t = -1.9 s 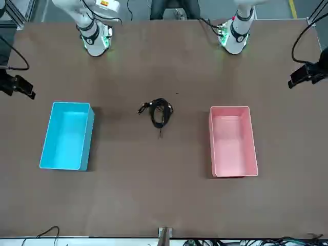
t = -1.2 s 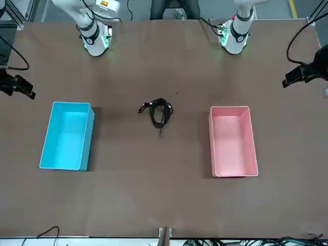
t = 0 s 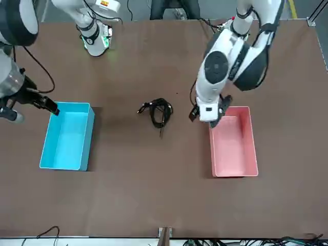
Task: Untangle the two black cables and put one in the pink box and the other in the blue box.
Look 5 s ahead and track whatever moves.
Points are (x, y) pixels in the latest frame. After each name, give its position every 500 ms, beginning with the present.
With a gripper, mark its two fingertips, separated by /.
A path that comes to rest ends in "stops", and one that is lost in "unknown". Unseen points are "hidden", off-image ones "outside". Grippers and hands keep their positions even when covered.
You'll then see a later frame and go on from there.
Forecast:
round coiled black cable: (161, 114) (161, 114) (161, 114) (161, 114) (161, 114) (161, 114) (161, 114) (161, 115) (162, 116) (166, 120) (164, 120)
thin folded black cable: (154, 107) (154, 107) (154, 107) (154, 107) (154, 107) (154, 107) (154, 107) (154, 107) (156, 109) (161, 114) (158, 113)
left gripper: (56, 115)/(59, 111) (71, 123)/(74, 118) (83, 126)/(86, 122) (90, 129)/(93, 125) (92, 130)/(95, 126) (92, 131)/(96, 126) (93, 131)/(97, 127) (97, 131)/(100, 127) (101, 131)/(104, 127) (104, 131)/(107, 126) (109, 129)/(113, 125)
right gripper: (189, 117)/(192, 121) (172, 123)/(176, 125) (162, 128)/(167, 129) (159, 131)/(164, 132) (161, 134)/(166, 134) (162, 136)/(167, 136) (161, 135)/(166, 135) (160, 134)/(165, 133) (161, 133)/(165, 132) (166, 137)/(170, 136) (166, 138)/(170, 137)

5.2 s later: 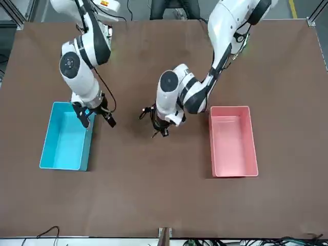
round coiled black cable: (161, 118) (150, 107) (148, 105) (148, 106) (148, 106) (149, 107) (152, 110) (156, 112) (171, 118) (216, 130) (232, 129)
thin folded black cable: (155, 111) (144, 99) (142, 97) (142, 98) (142, 98) (138, 97) (129, 96) (121, 94) (96, 98) (65, 108) (69, 118)
left gripper: (112, 128)/(116, 124) (121, 124)/(125, 120) (126, 120)/(130, 117) (131, 113)/(136, 110) (133, 107)/(137, 104) (127, 105)/(130, 102) (115, 106)/(118, 103) (103, 106)/(106, 103) (76, 114)/(79, 110) (48, 124)/(50, 120) (56, 136)/(58, 133)
right gripper: (164, 136)/(168, 135) (155, 124)/(159, 123) (153, 122)/(158, 122) (154, 123)/(158, 122) (154, 123)/(158, 122) (156, 124)/(160, 124) (159, 127)/(163, 127) (163, 130)/(167, 130) (178, 140)/(182, 139) (225, 159)/(229, 158) (241, 157)/(246, 156)

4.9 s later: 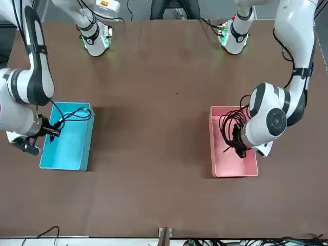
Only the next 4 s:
round coiled black cable: (232, 128) (233, 134) (233, 142) (234, 149) stops
thin folded black cable: (71, 117) (63, 121) (64, 129) (67, 138) (71, 143) stops
left gripper: (58, 136)/(60, 132) (50, 138)/(52, 134) (53, 142)/(55, 138) (59, 147)/(60, 141) (64, 149)/(65, 143) (56, 139)/(56, 132) (43, 116)/(45, 110) (37, 103)/(39, 97) (36, 98)/(38, 93)
right gripper: (241, 157)/(245, 156) (243, 156)/(248, 154) (246, 154)/(252, 153) (249, 148)/(256, 148) (252, 123)/(259, 127) (256, 104)/(260, 109) (259, 95)/(261, 101) (259, 95)/(261, 101) (261, 96)/(264, 102)

